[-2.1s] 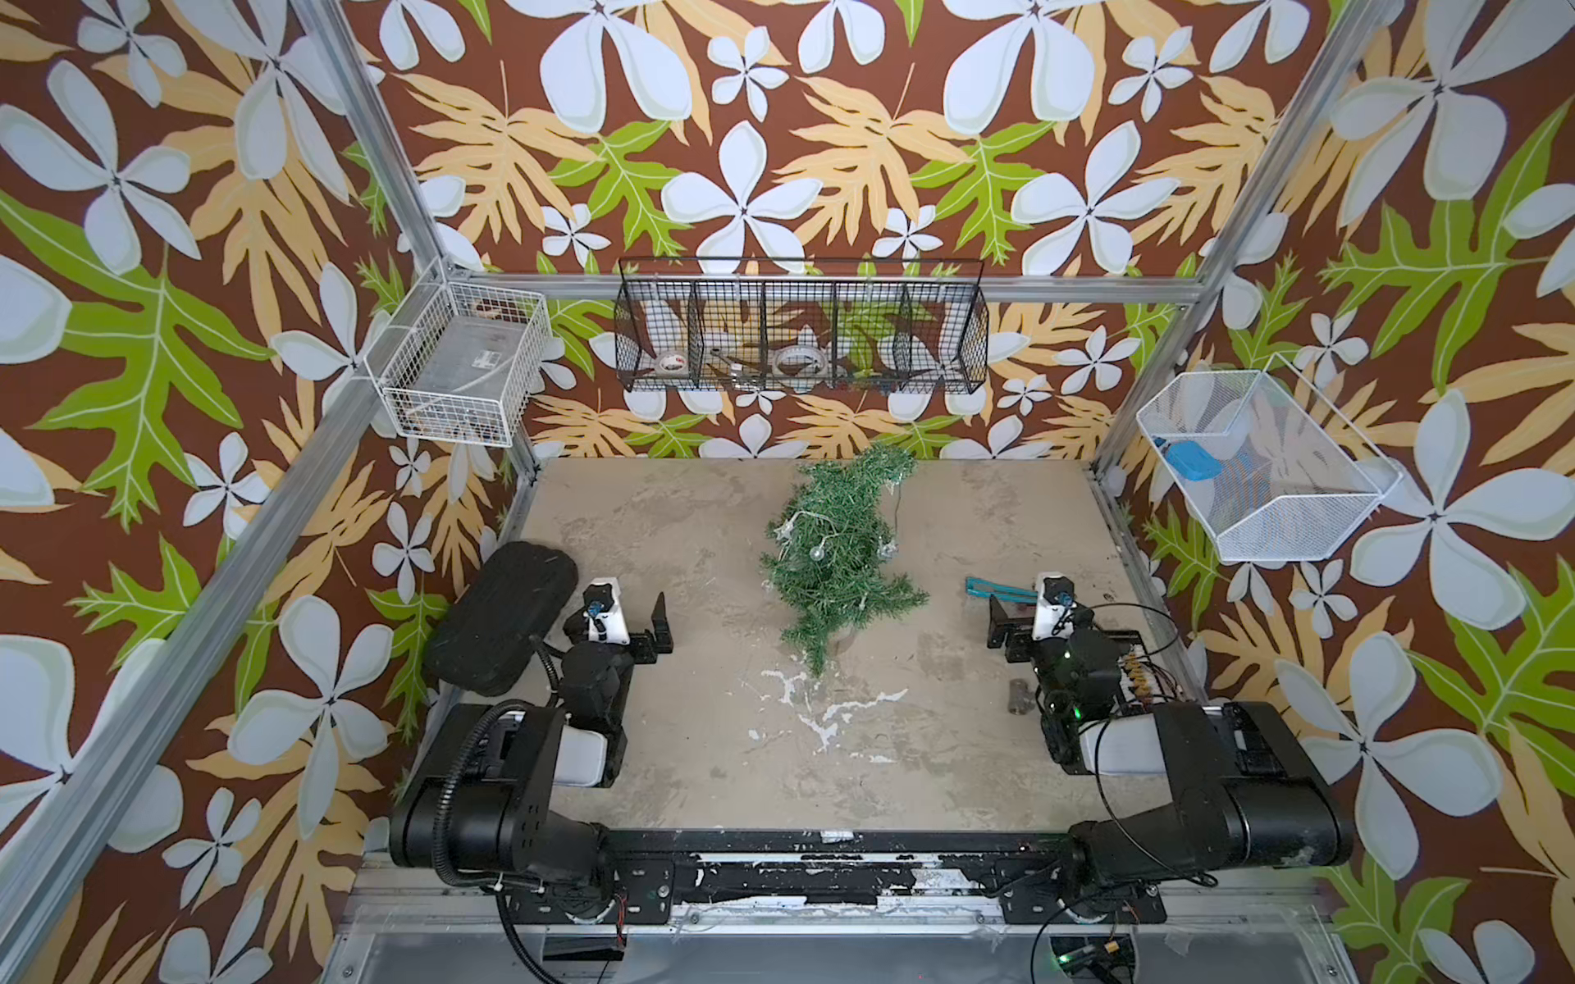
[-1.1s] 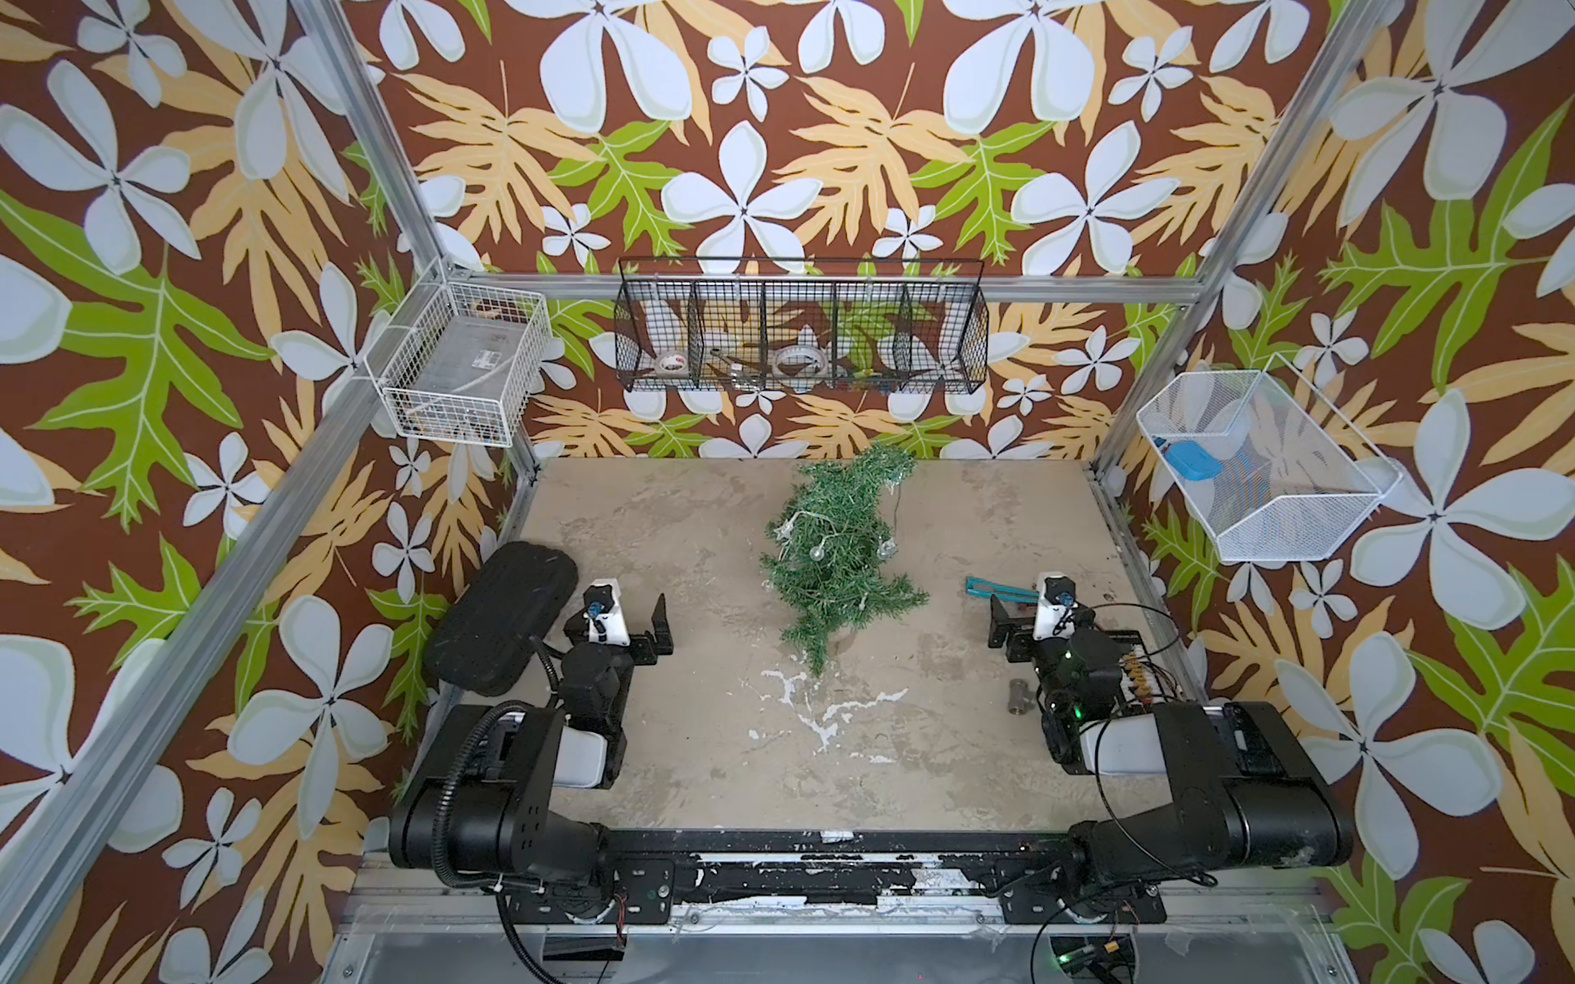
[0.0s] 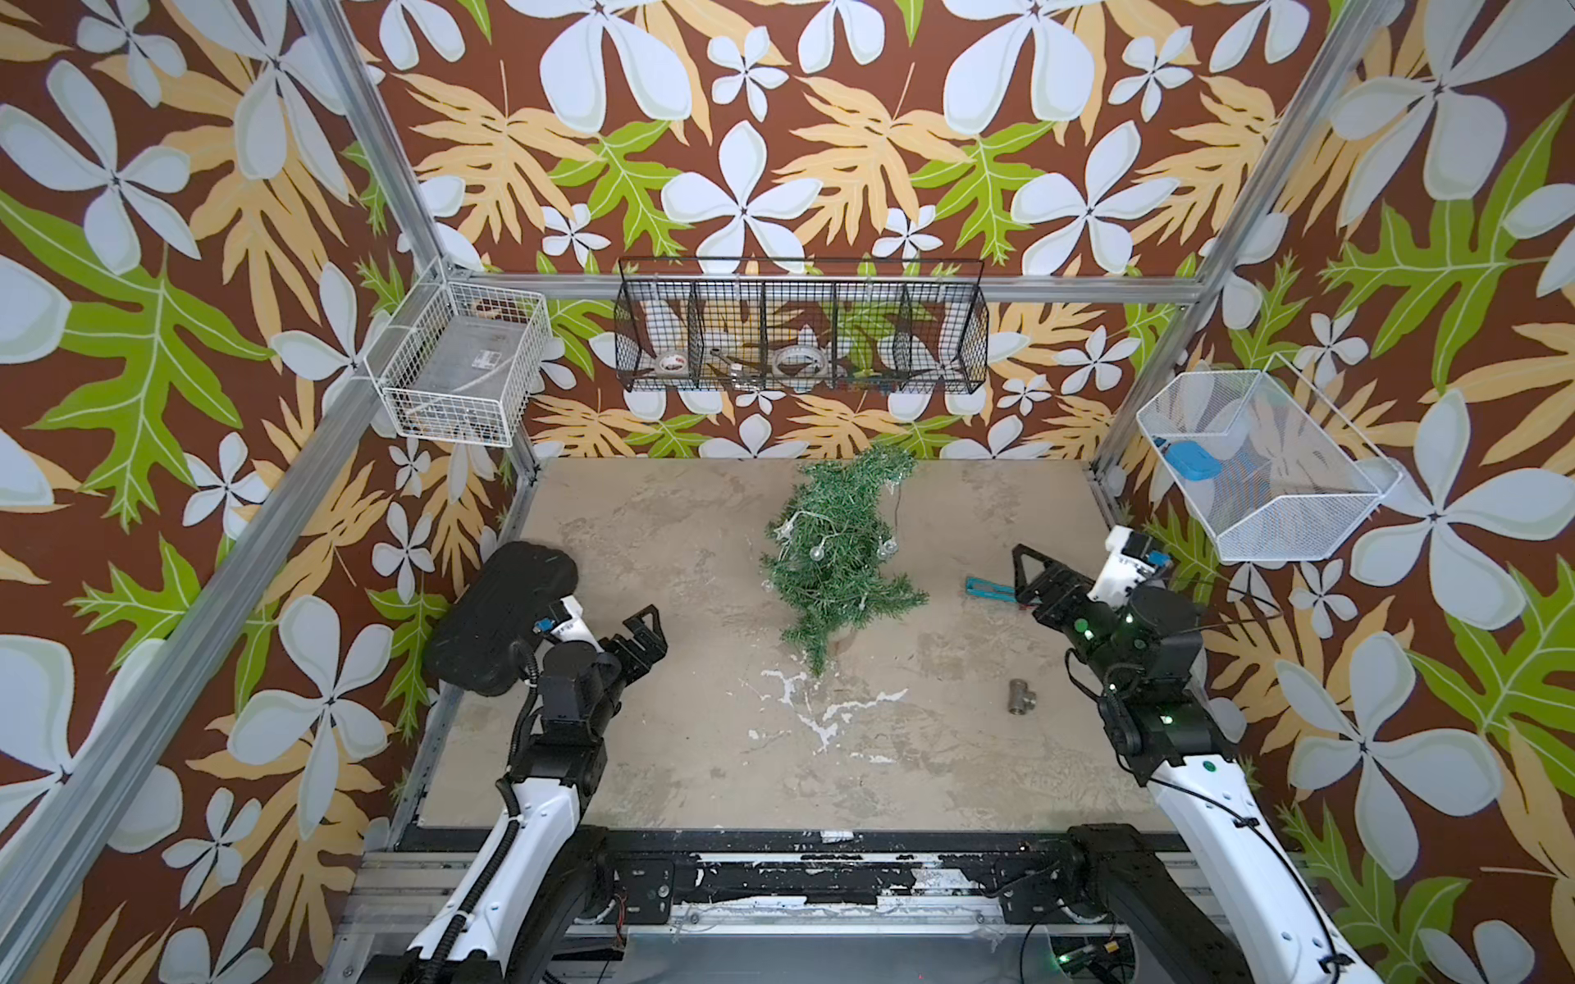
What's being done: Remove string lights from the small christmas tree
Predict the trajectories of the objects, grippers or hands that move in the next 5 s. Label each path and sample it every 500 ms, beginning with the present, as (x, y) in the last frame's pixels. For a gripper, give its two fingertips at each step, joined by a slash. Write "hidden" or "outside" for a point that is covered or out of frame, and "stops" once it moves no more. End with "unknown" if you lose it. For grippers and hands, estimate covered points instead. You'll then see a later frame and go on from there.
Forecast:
star string lights: (832, 541) (832, 541) (832, 541) (833, 540) (843, 530) (847, 506) (826, 485) (789, 499) (824, 540) (896, 569) (879, 574)
left gripper: (591, 613)/(655, 608) (632, 628)/(692, 619) (645, 634)/(707, 632) stops
right gripper: (1016, 556)/(1029, 546) (923, 547)/(948, 536) (892, 530)/(908, 520) (892, 511)/(899, 506) (916, 470)/(921, 465) (924, 394)/(929, 389) (855, 356)/(859, 351) (743, 397)/(748, 392) (848, 452)/(854, 447) (1061, 462)/(1068, 459) (1024, 544)/(1029, 540)

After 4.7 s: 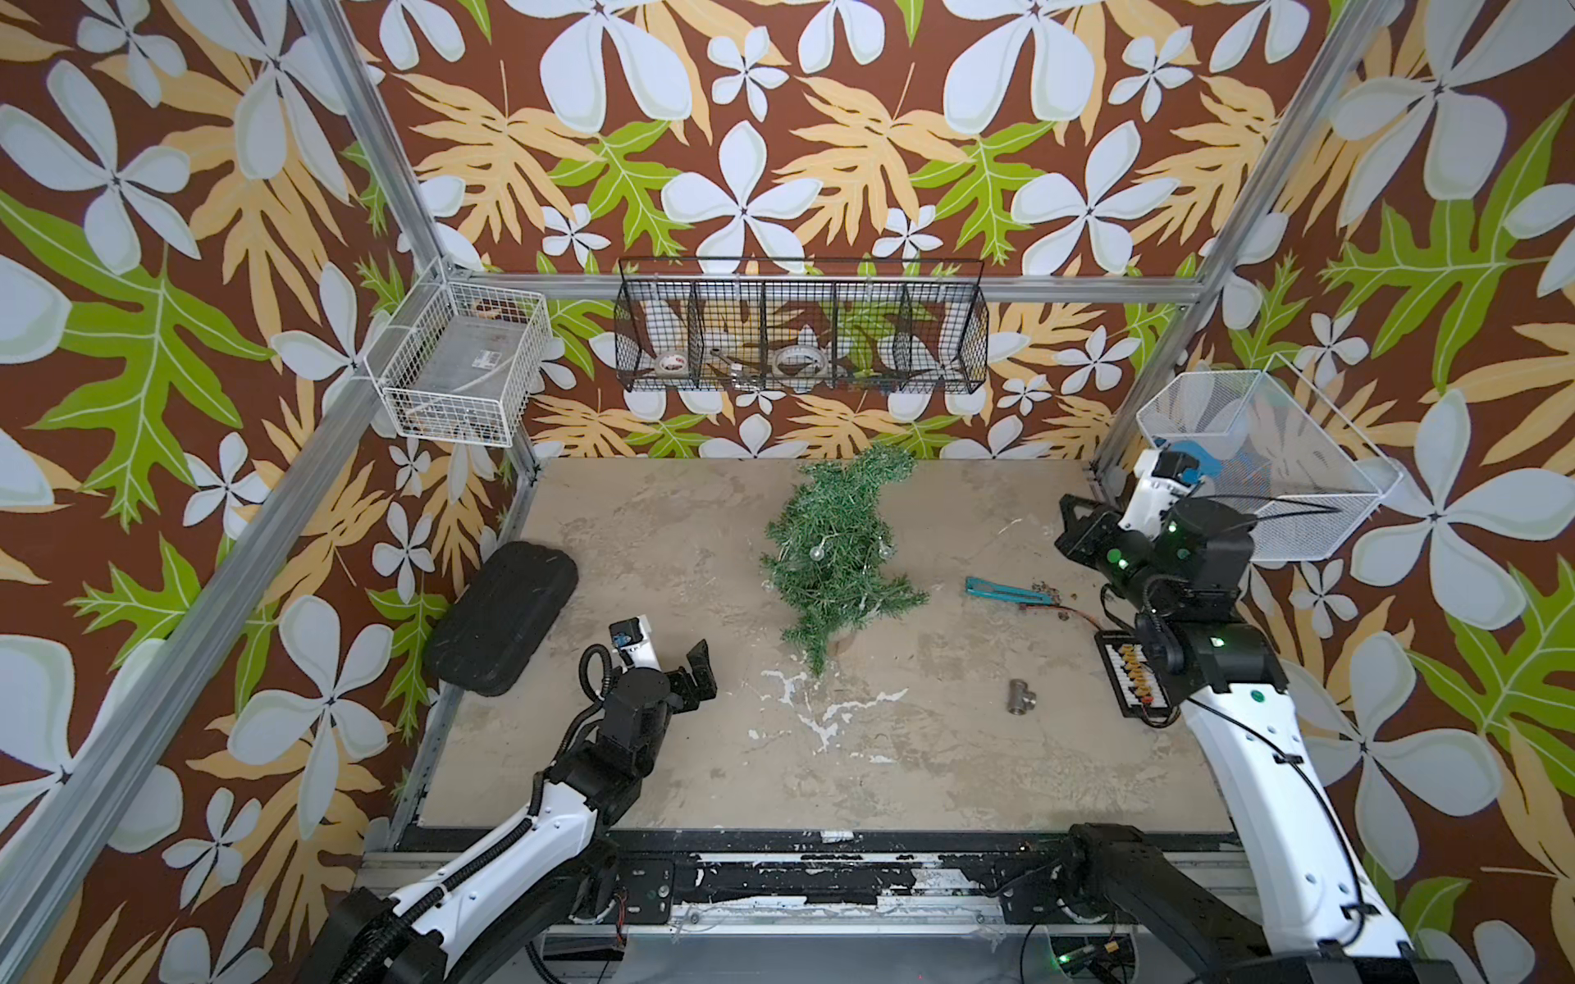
star string lights: (886, 568) (874, 579) (865, 585) (860, 584) (856, 583) (856, 583) (855, 582) (854, 581) (854, 581) (854, 581) (871, 569)
right gripper: (1061, 499)/(1066, 497) (1000, 573)/(1005, 569) (949, 620)/(954, 615) (918, 613)/(923, 608) (893, 608)/(900, 603) (891, 610)/(906, 600) (883, 606)/(899, 594) (876, 602)/(893, 588) (876, 595)/(887, 585) (876, 588)/(881, 583) (903, 569)/(908, 564)

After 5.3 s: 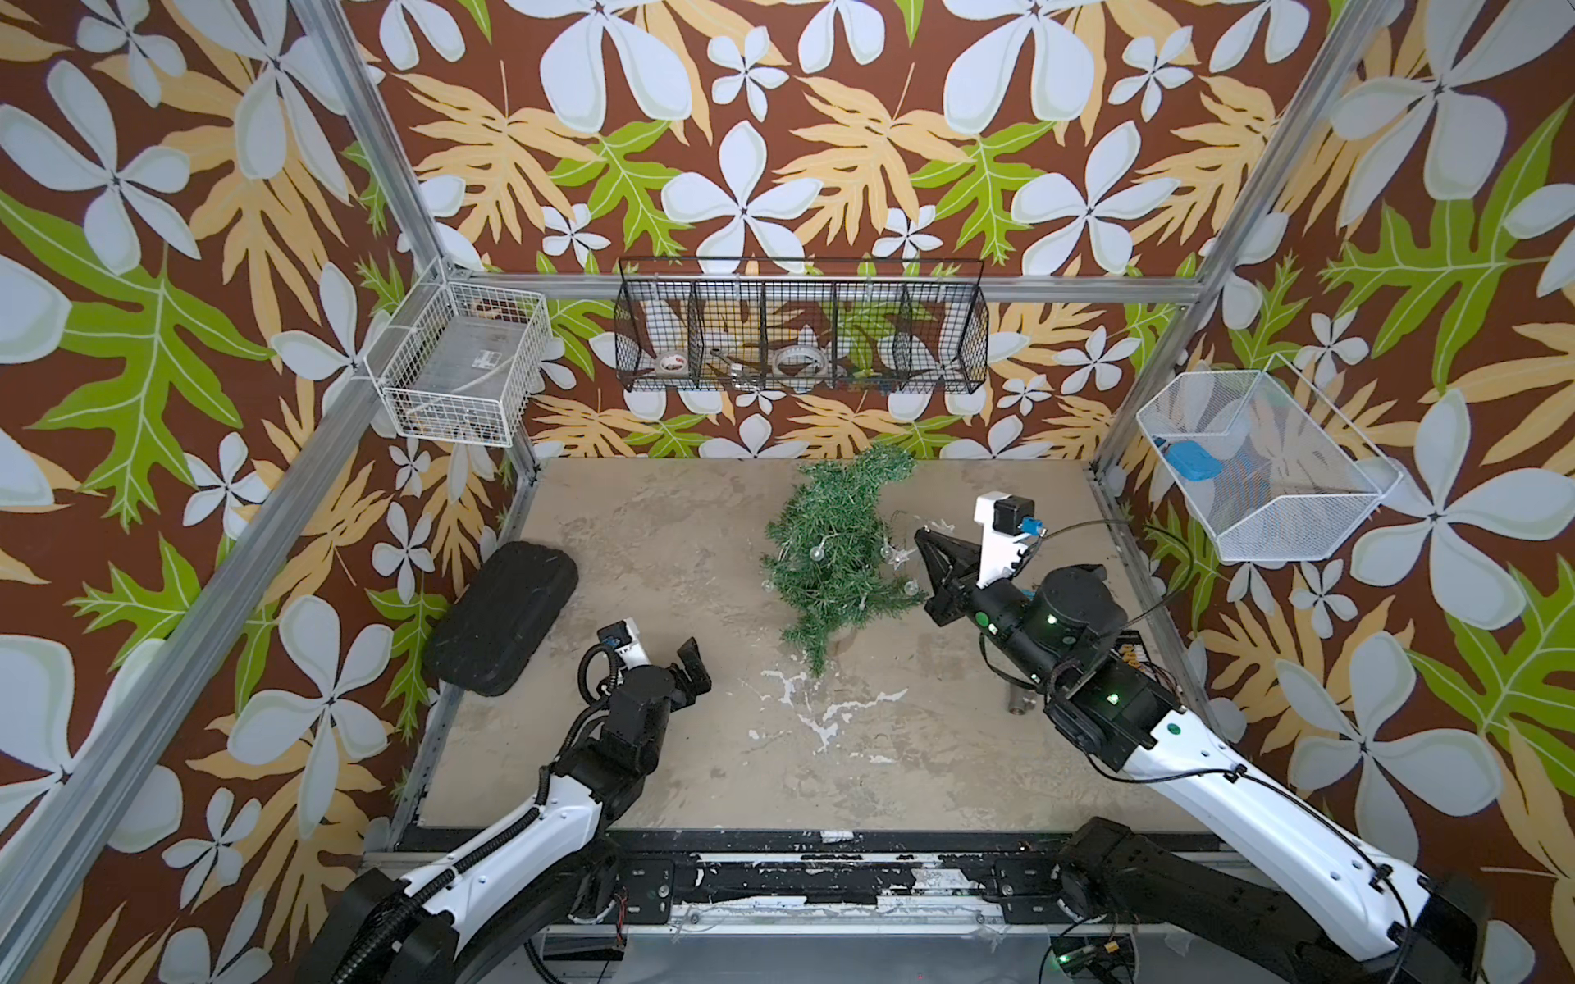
star string lights: (881, 561) (912, 516) (916, 491) (916, 483) (908, 461) (842, 435) (775, 439) (829, 484) (961, 529) (1003, 540) (947, 588)
left gripper: (630, 640)/(692, 637) (714, 640)/(747, 635) (764, 630)/(782, 643) (787, 620)/(801, 645) (794, 617)/(806, 649) stops
right gripper: (916, 534)/(920, 529) (969, 466)/(974, 461) (966, 431)/(971, 426) (962, 419)/(967, 414) (950, 381)/(955, 376) (859, 334)/(864, 330) (786, 316)/(791, 311) (877, 355)/(883, 350) (1056, 432)/(1064, 426) (1134, 507)/(1141, 500) (1012, 551)/(1017, 546)

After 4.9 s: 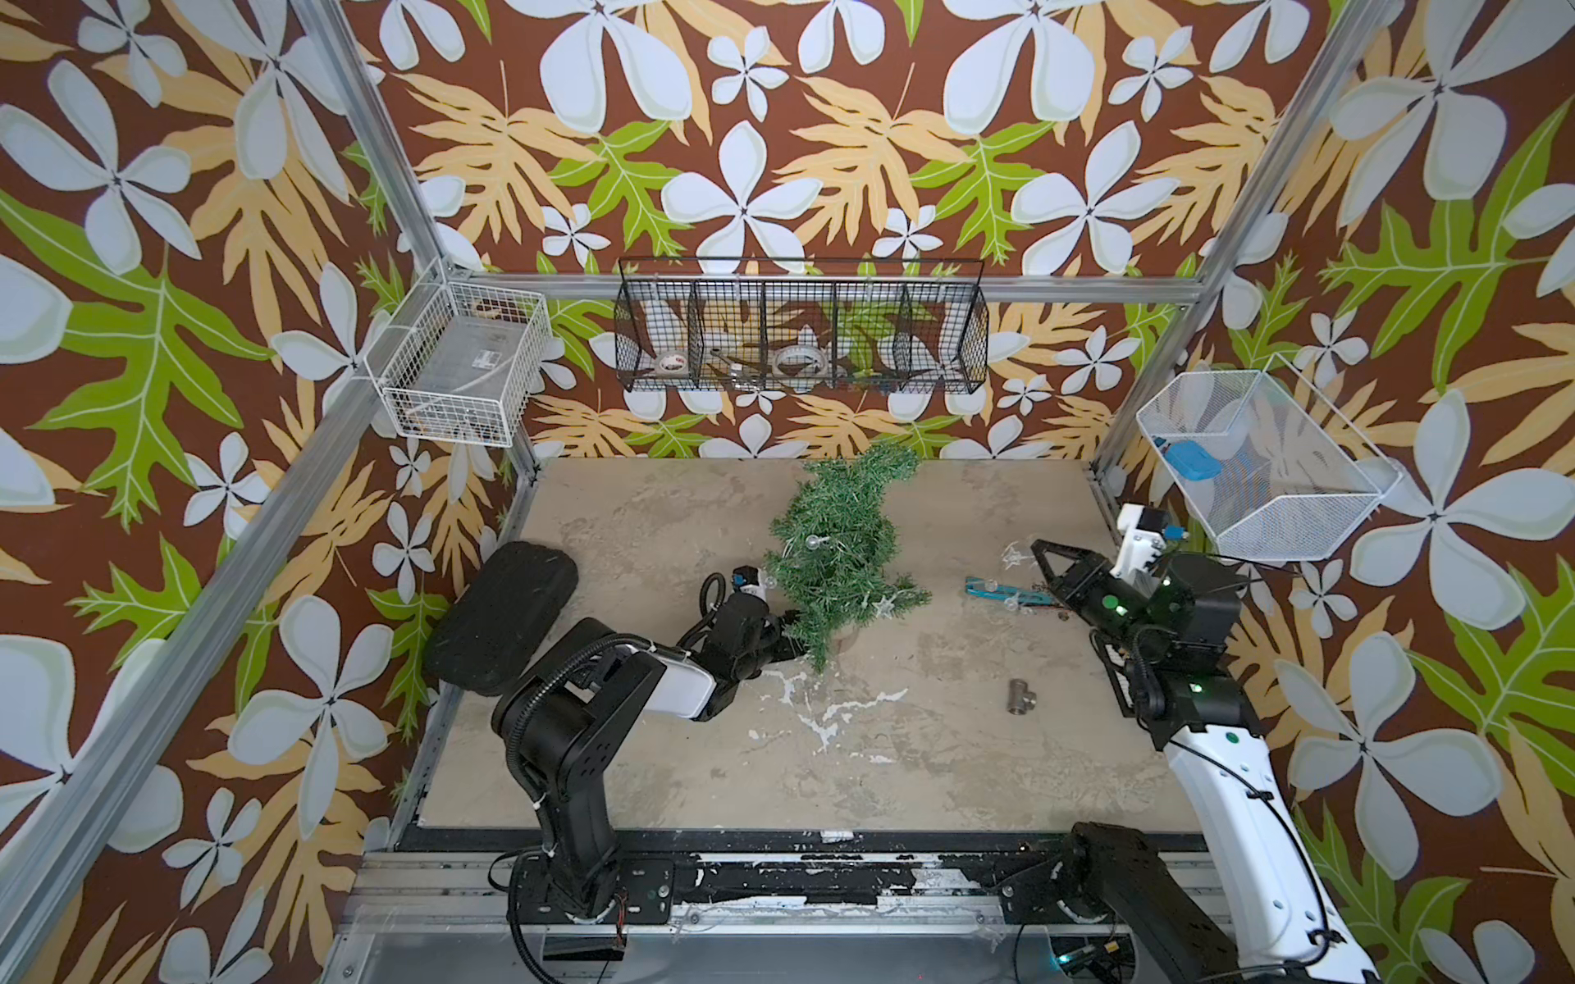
star string lights: (960, 585) (895, 599) (872, 603) (866, 595) (859, 593) (854, 590) (854, 595) (852, 591) (853, 568) (892, 542) (946, 509)
right gripper: (1031, 546)/(1036, 541) (934, 569)/(939, 564) (891, 568)/(896, 564) (871, 561)/(886, 551) (851, 563)/(871, 546) (842, 558)/(869, 539) (843, 565)/(867, 545) (850, 557)/(856, 551) (858, 533)/(863, 528) (898, 485)/(903, 480) (970, 452)/(975, 448)

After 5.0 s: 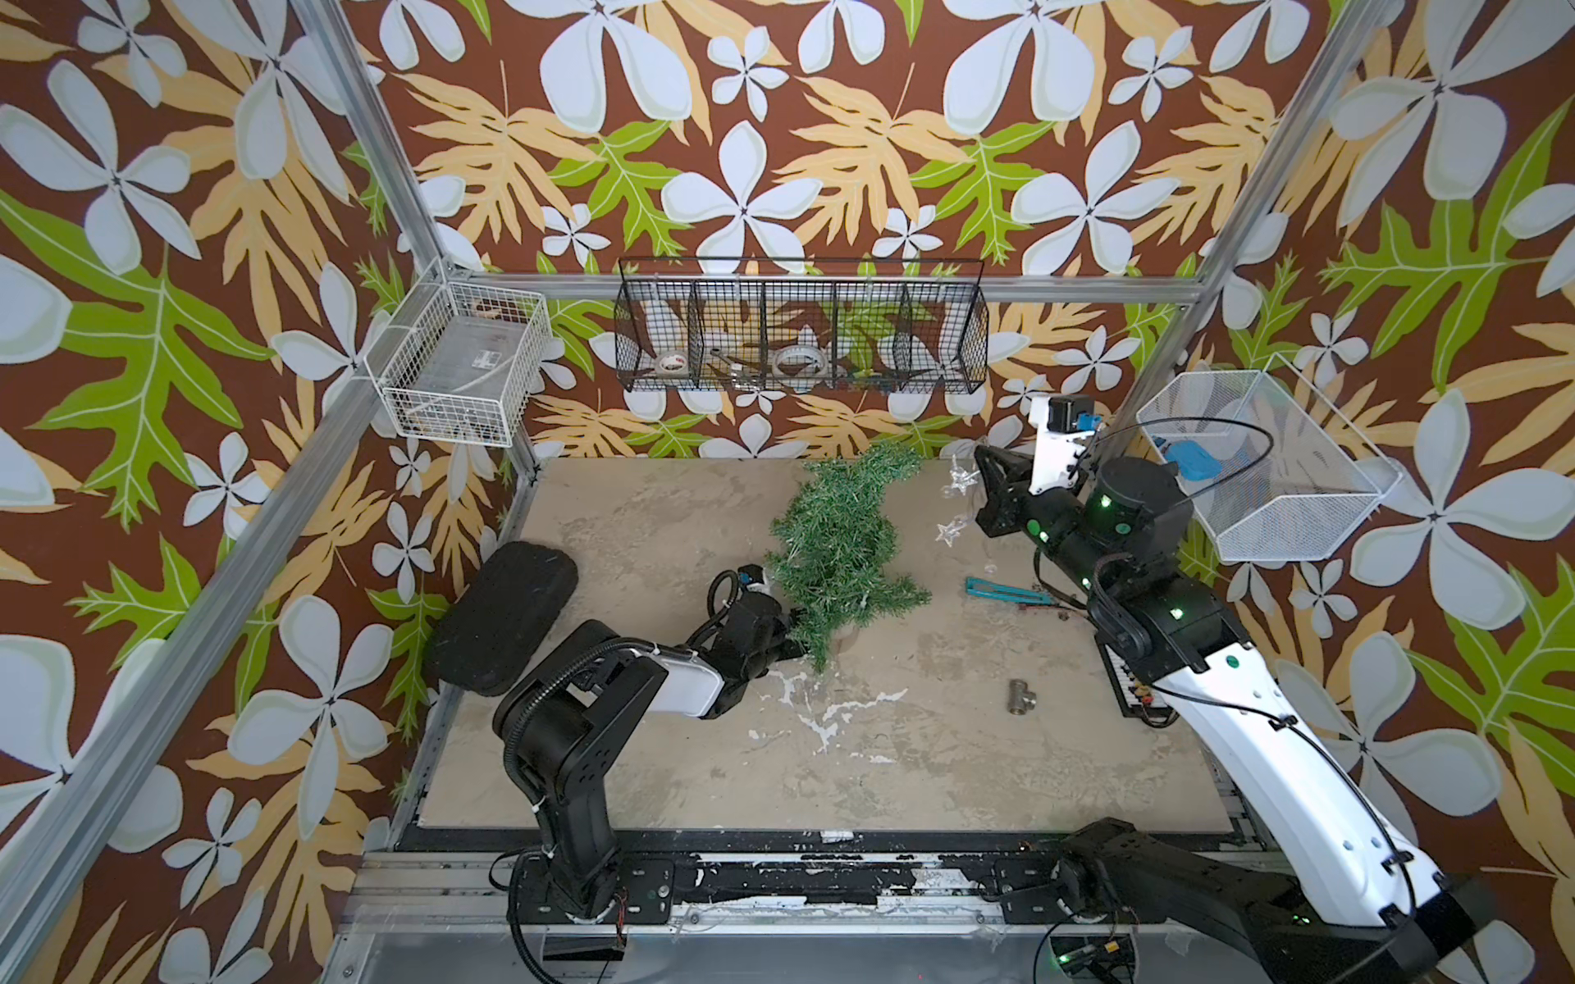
star string lights: (950, 507) (935, 418) (826, 393) (733, 449) (790, 495) (946, 534) (976, 547) (952, 621) (914, 667) (893, 677) (883, 678)
right gripper: (975, 450)/(979, 445) (953, 348)/(958, 343) (828, 317)/(833, 313) (726, 368)/(731, 363) (802, 415)/(807, 411) (972, 453)/(977, 448) (1018, 490)/(1023, 485) (970, 585)/(975, 580) (936, 641)/(942, 636) (919, 632)/(927, 625) (903, 629)/(920, 620)

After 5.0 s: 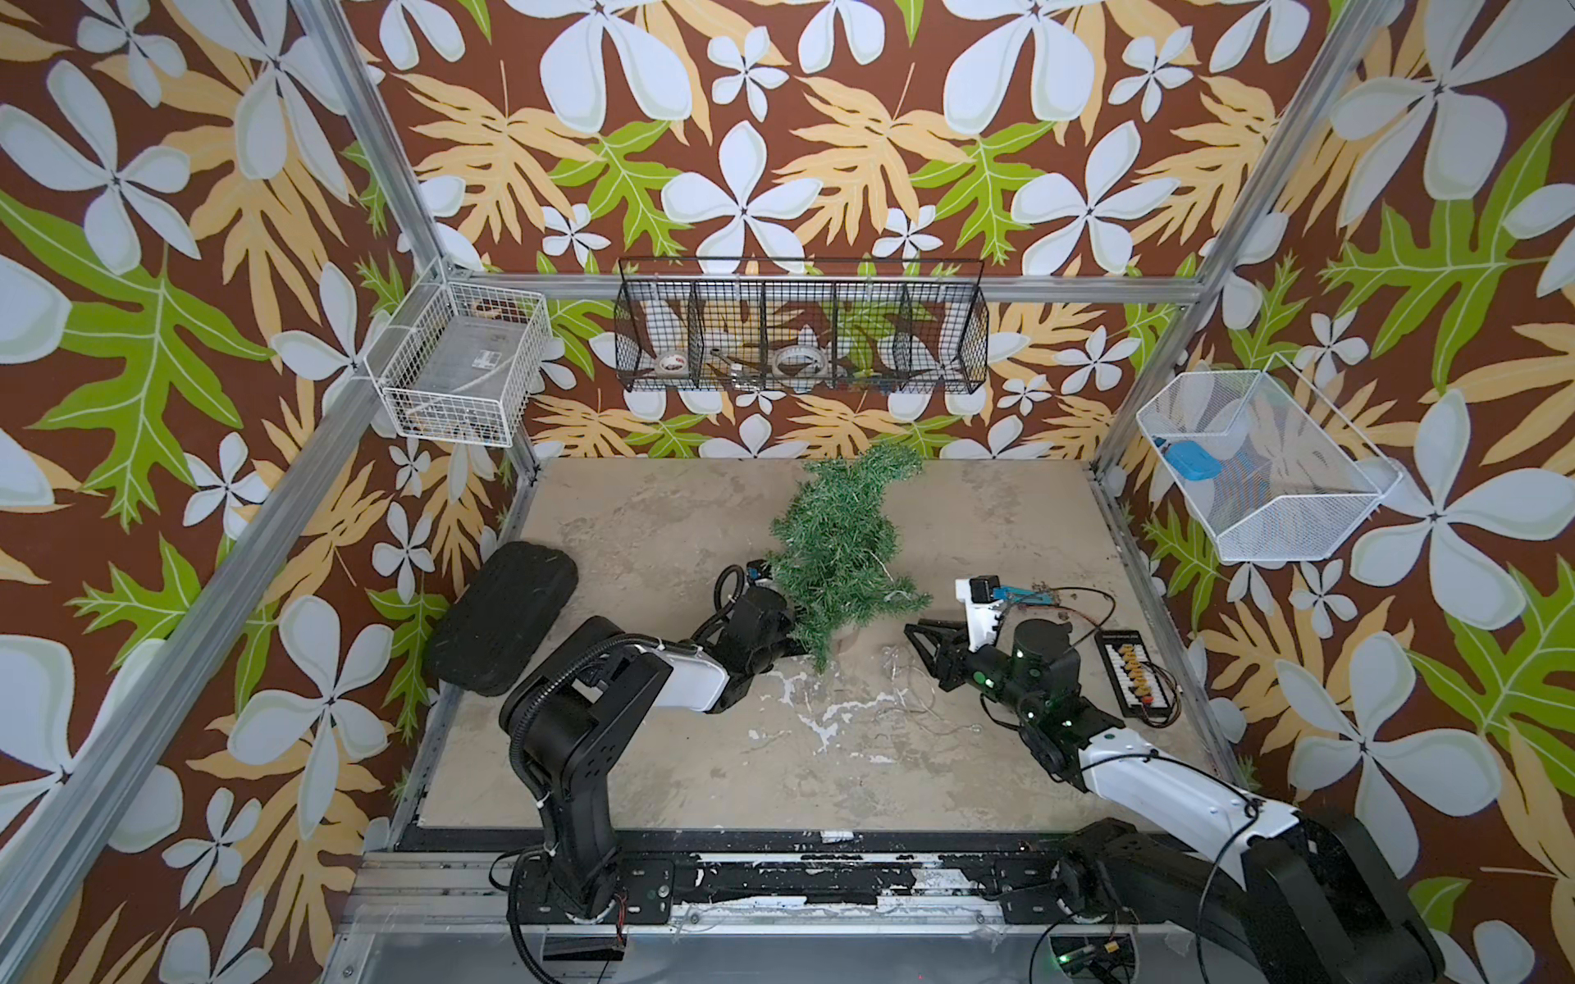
star string lights: (883, 679) (879, 669) (886, 659) (888, 643) (888, 628) (887, 601) (881, 561) (885, 536) (936, 520) (962, 536) (942, 504)
right gripper: (903, 630)/(920, 620) (903, 622)/(908, 617) (942, 571)/(948, 566) (941, 509)/(946, 504) (932, 466)/(937, 461) (914, 415)/(919, 410) (866, 347)/(871, 342) (870, 314)/(875, 309) (977, 310)/(982, 306) (1011, 340)/(1016, 335) (960, 298)/(965, 293)

